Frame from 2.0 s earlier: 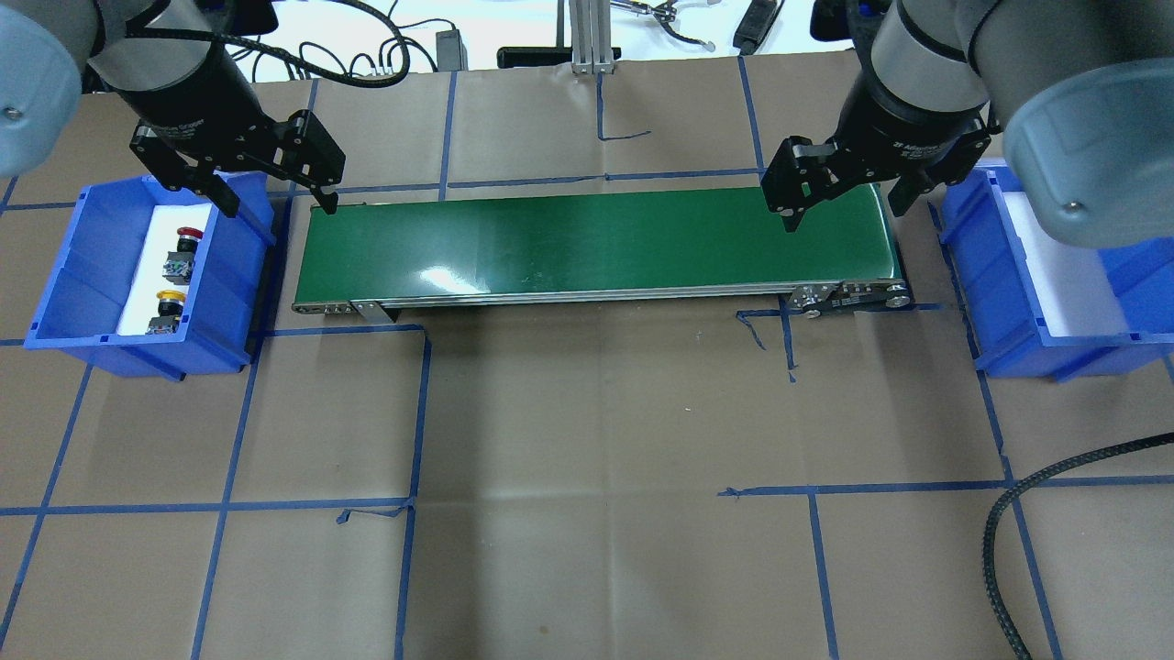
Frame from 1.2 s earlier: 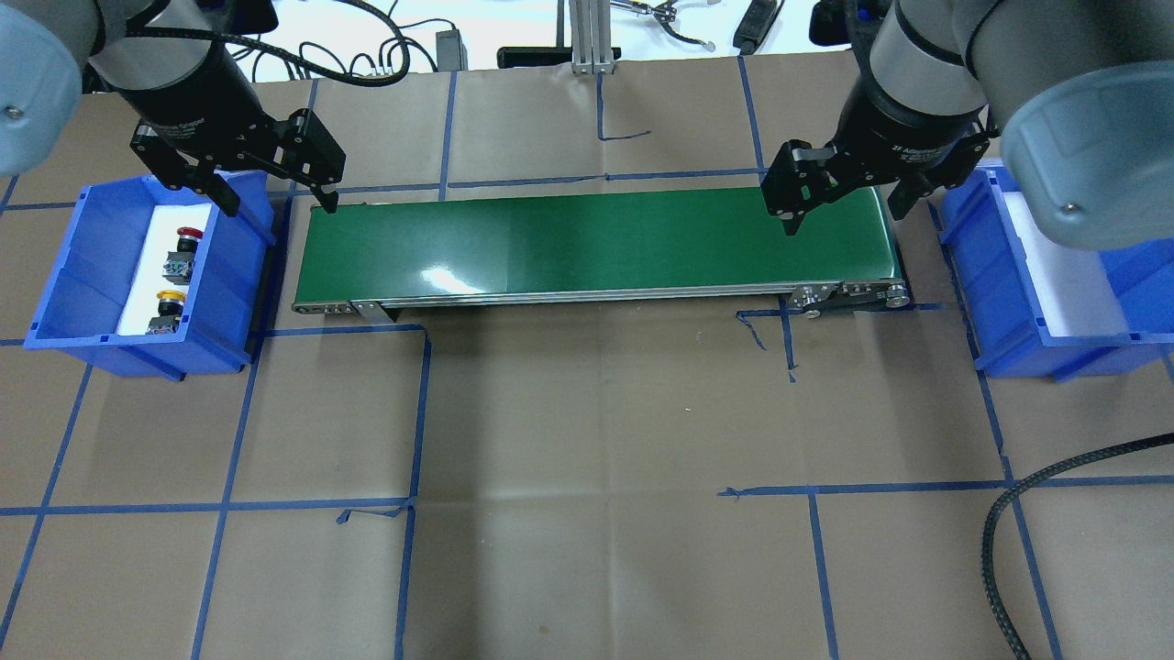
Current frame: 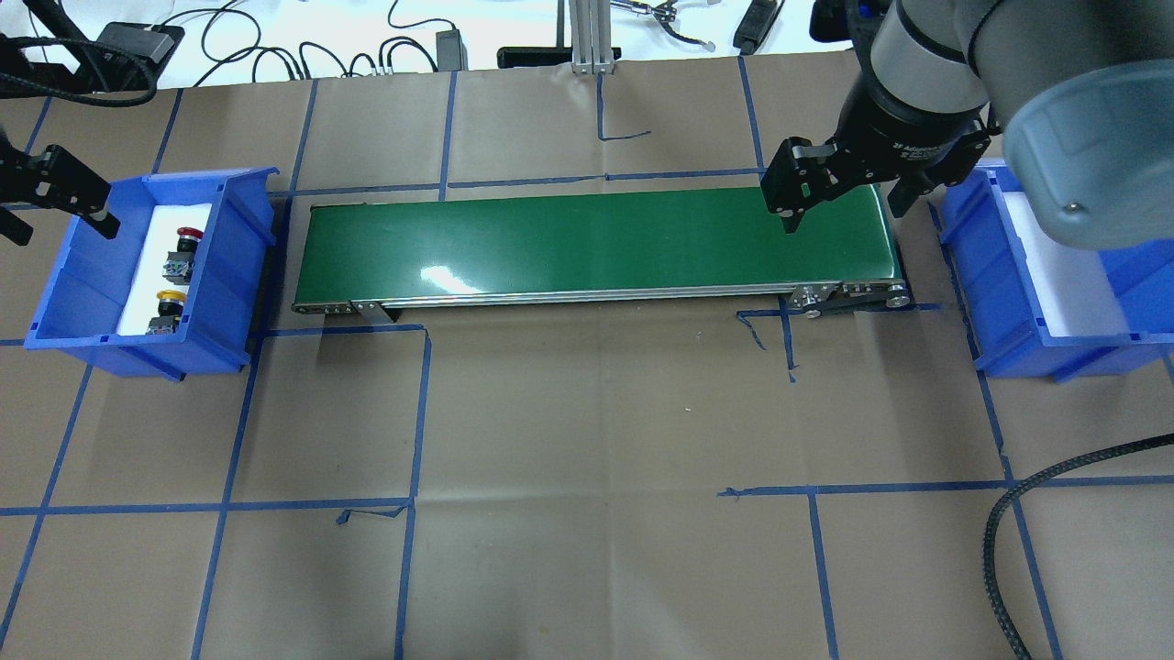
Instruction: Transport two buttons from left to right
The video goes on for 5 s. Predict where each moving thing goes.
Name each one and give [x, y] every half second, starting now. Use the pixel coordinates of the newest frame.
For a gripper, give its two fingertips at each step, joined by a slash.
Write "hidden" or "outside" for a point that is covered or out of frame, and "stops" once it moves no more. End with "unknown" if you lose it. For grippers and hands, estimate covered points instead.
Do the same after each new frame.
yellow push button: [167, 312] [167, 312] [167, 312] [167, 312] [167, 312] [167, 312] [162, 312] [154, 307] [128, 251] [160, 208] [284, 208]
robot's left gripper: [35, 237]/[116, 230] [33, 245]/[106, 240] [85, 261]/[150, 258] [121, 288]/[183, 285] [137, 320]/[197, 316] [141, 332]/[198, 327] [154, 325]/[182, 323] [140, 306]/[166, 305] [110, 257]/[138, 257] [149, 202]/[177, 204] [279, 198]/[306, 200]

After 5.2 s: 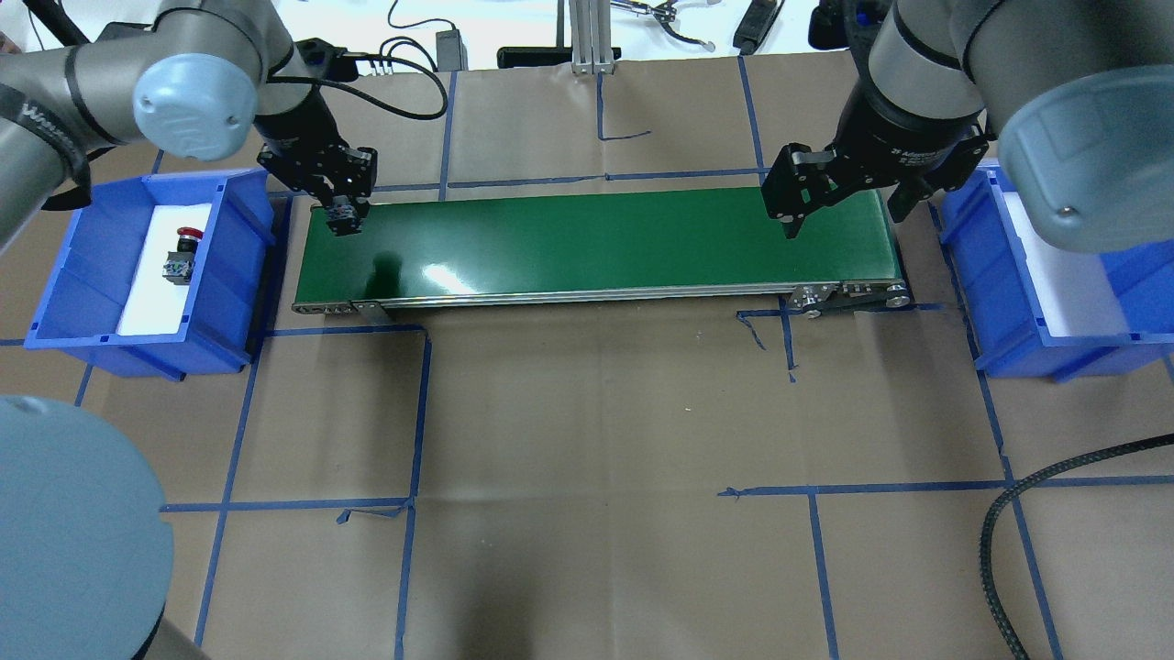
yellow push button: [343, 213] [376, 232] [395, 241] [411, 241] [429, 240] [449, 238] [467, 238] [485, 236] [502, 236] [518, 235] [534, 235]
robot's left gripper: [332, 207]/[358, 209] [376, 236]/[402, 238] [362, 232]/[405, 235] [313, 186]/[381, 189] [257, 143]/[330, 144] [150, 158]/[220, 155] [96, 191]/[161, 188] [117, 218]/[177, 217] [153, 252]/[210, 252] [165, 255]/[213, 255] [165, 244]/[191, 244]

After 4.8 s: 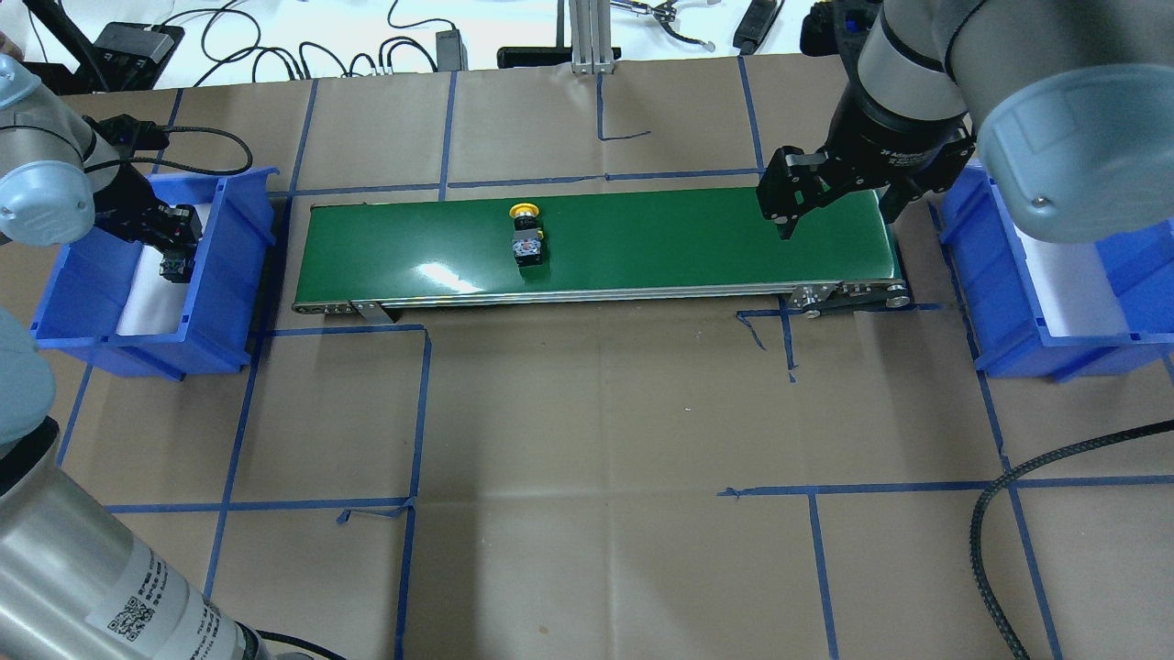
yellow push button: [526, 235] [544, 235] [561, 233] [579, 233] [593, 232] [609, 230] [628, 229] [645, 229] [662, 229] [679, 227] [695, 227]
red push button: [178, 255] [143, 234] [118, 213] [219, 203] [302, 212] [338, 230] [359, 243] [377, 247] [394, 247] [410, 247] [425, 247]
robot's left gripper: [173, 251]/[200, 251] [142, 230]/[169, 231] [112, 207]/[141, 206] [195, 192]/[224, 191] [305, 208]/[334, 205] [338, 240]/[366, 237] [343, 242]/[371, 239] [297, 201]/[363, 194] [265, 174]/[340, 165] [251, 204]/[337, 194] [254, 214]/[344, 204]
robot's right gripper: [785, 229]/[879, 216] [785, 229]/[880, 216] [785, 229]/[880, 216] [785, 230]/[879, 216] [784, 230]/[878, 217] [772, 231]/[862, 219] [735, 219]/[815, 213] [725, 220]/[797, 220] [726, 212]/[791, 219] [723, 217]/[787, 224] [722, 223]/[786, 229]

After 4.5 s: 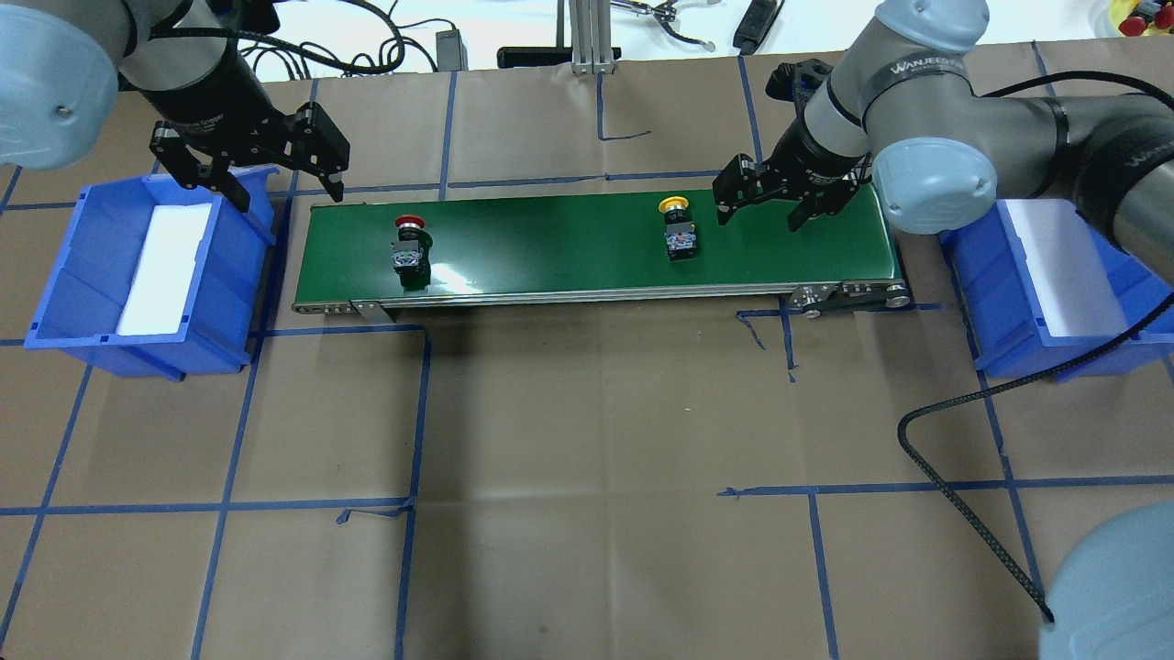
yellow push button: [679, 227] [695, 227] [710, 227] [727, 227] [745, 227] [793, 215] [894, 181] [995, 147] [1032, 181] [1049, 236] [1058, 274]
red push button: [409, 247] [425, 247] [441, 246] [456, 245] [473, 244] [489, 244] [506, 243] [523, 242] [540, 241] [557, 241] [575, 240]
robot's right gripper: [723, 217]/[788, 224] [722, 223]/[786, 229] [720, 228]/[784, 234] [719, 234]/[782, 240] [730, 241]/[792, 244] [753, 241]/[790, 242] [798, 197]/[830, 195] [958, 164]/[996, 163] [1067, 198]/[1105, 197] [1062, 264]/[1097, 263] [1038, 299]/[1071, 299]

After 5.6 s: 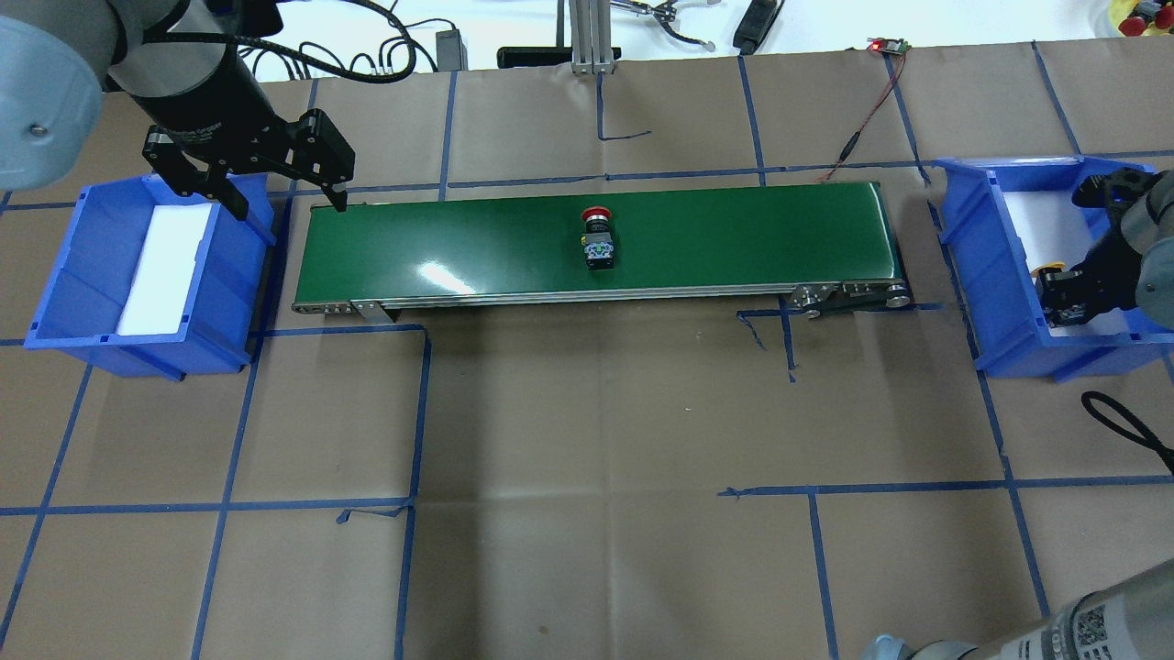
red push button: [598, 238] [615, 237] [632, 236] [650, 236] [665, 235] [680, 234] [699, 233] [718, 233] [737, 232] [755, 231] [773, 231]
robot's right gripper: [1044, 315]/[1078, 316] [1034, 308]/[1106, 309] [1063, 262]/[1144, 262] [1049, 186]/[1137, 185] [880, 158]/[967, 160] [771, 151]/[853, 150] [763, 165]/[843, 164] [759, 184]/[837, 184] [751, 193]/[825, 193] [741, 204]/[810, 205] [733, 225]/[798, 227]

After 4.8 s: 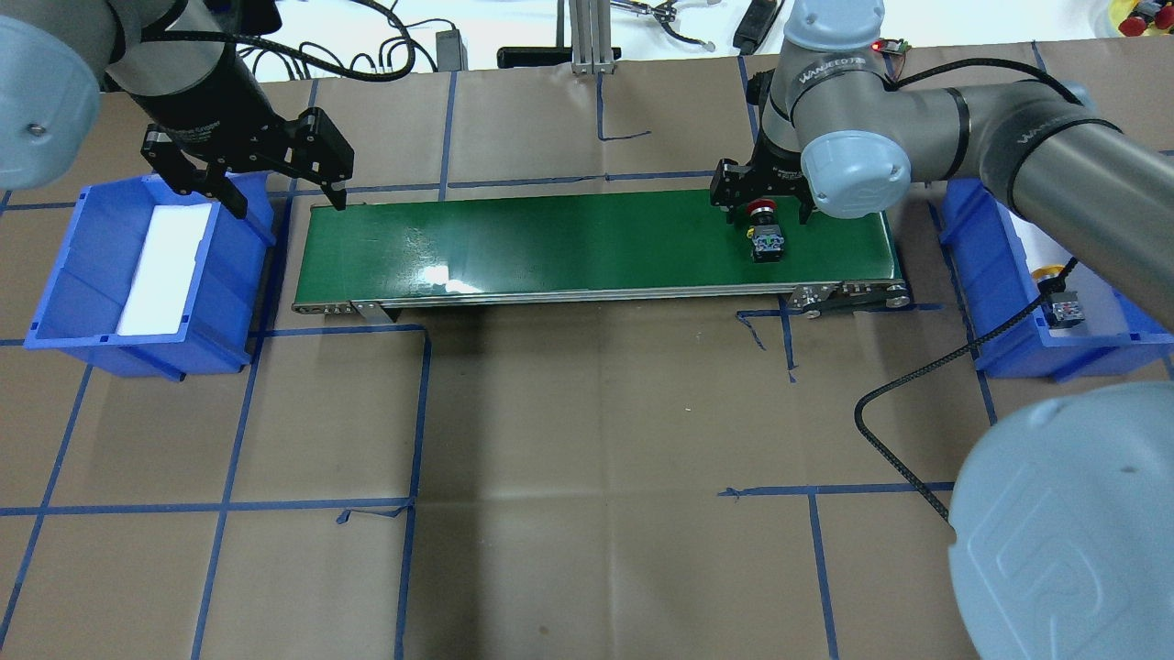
red push button: [765, 231] [782, 230] [803, 218] [931, 165] [1054, 139] [1088, 190] [1065, 209] [1046, 224] [1032, 225] stops
robot's right gripper: [733, 215]/[800, 216] [745, 237]/[805, 239] [785, 234]/[816, 234] [883, 175]/[918, 173] [1070, 155]/[1105, 149] [1074, 208]/[1104, 204] [1049, 232]/[1078, 229] [1034, 245]/[1061, 243] [1006, 227]/[1041, 225] [1003, 209]/[1063, 206] [1045, 183]/[1115, 177]

